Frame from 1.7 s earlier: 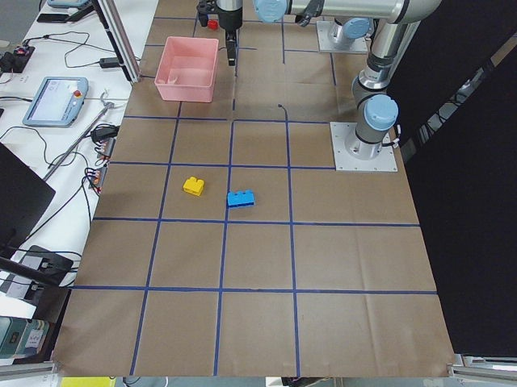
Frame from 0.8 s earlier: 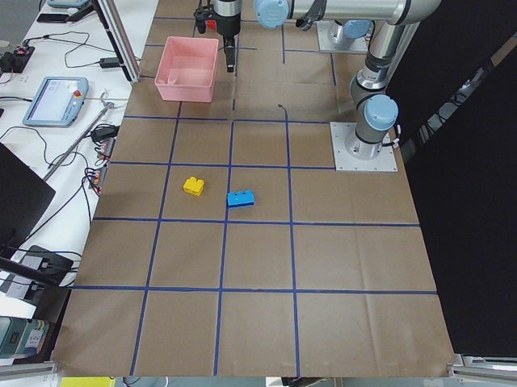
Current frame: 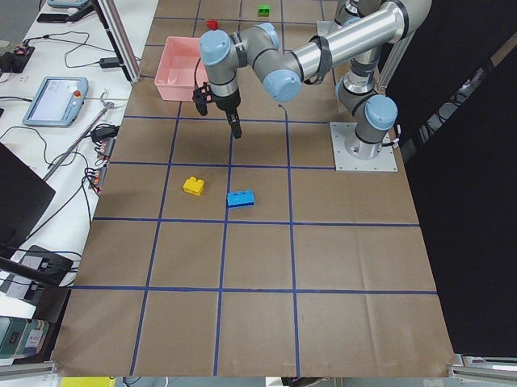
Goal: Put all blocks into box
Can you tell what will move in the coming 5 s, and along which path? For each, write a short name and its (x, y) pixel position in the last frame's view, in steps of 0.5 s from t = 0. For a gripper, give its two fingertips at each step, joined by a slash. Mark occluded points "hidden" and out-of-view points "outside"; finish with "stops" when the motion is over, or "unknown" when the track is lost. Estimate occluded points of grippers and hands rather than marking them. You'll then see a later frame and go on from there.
blue block: (241, 198) (241, 198) (241, 198) (241, 198) (241, 198) (237, 192) (224, 171) (211, 150) (198, 124) (187, 86) hidden
robot's left gripper: (238, 137)/(232, 118) (236, 171)/(233, 150) (242, 195)/(241, 175) (244, 207)/(243, 186) (245, 208)/(244, 187) (244, 209)/(244, 189) (244, 207)/(244, 193) (227, 182)/(230, 169) (194, 121)/(201, 111) (179, 83)/(188, 75) (182, 75)/(193, 68)
robot's right gripper: outside outside outside outside outside (263, 8)/outside (264, 12)/(263, 3) (266, 14)/(266, 5) (266, 14)/(266, 7) (262, 8)/(262, 2) outside

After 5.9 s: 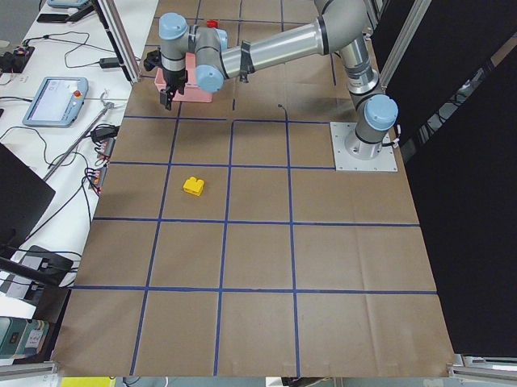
yellow block: (193, 186) (193, 186) (193, 186) (193, 186) (189, 175) (186, 163) (182, 152) (177, 114) (172, 74) (179, 71) (185, 72)
green block: hidden (205, 9) (201, 37) (197, 64) stops
robot's left gripper: (169, 122)/(180, 106) (185, 170)/(195, 152) (195, 188)/(207, 170) (194, 194)/(206, 177) (194, 196)/(205, 180) (194, 193)/(201, 182) (186, 164)/(192, 152) (173, 107)/(176, 97) (176, 80)/(177, 69) (183, 72)/(183, 60) (189, 61)/(189, 46)
robot's right gripper: outside (205, 23)/(206, 16) (199, 48)/(200, 41) (197, 53)/(200, 43) (197, 33)/(200, 22) (199, 8)/outside (202, 10)/(205, 2) (206, 19)/(211, 9) (208, 25)/(214, 16) (210, 26)/(214, 21) (206, 19)/(208, 15)

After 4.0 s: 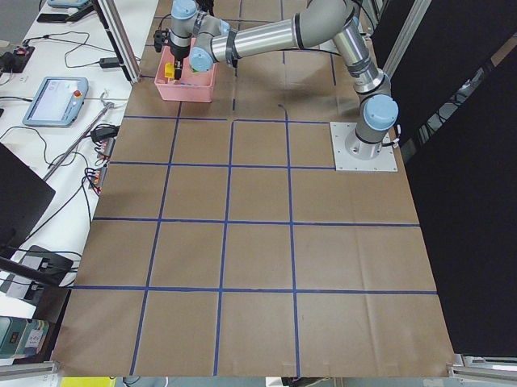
yellow block: (172, 71) (180, 71) (185, 71) stops
red block: hidden hidden hidden hidden (193, 11) (186, 31) (178, 52) (174, 60) stops
robot's left gripper: (177, 79)/(178, 68) (184, 71)/(183, 59) (189, 60)/(190, 44) (198, 50)/(200, 35) (219, 51)/(220, 37) (240, 58)/(239, 43) (246, 58)/(245, 43) (237, 58)/(237, 43) stops
robot's right gripper: (209, 25)/(214, 17) (210, 26)/(213, 21) (205, 18)/(207, 14) outside (188, 10)/(190, 7) (188, 42)/(190, 38) (185, 46)/(188, 38) (186, 24)/(189, 13) outside outside outside

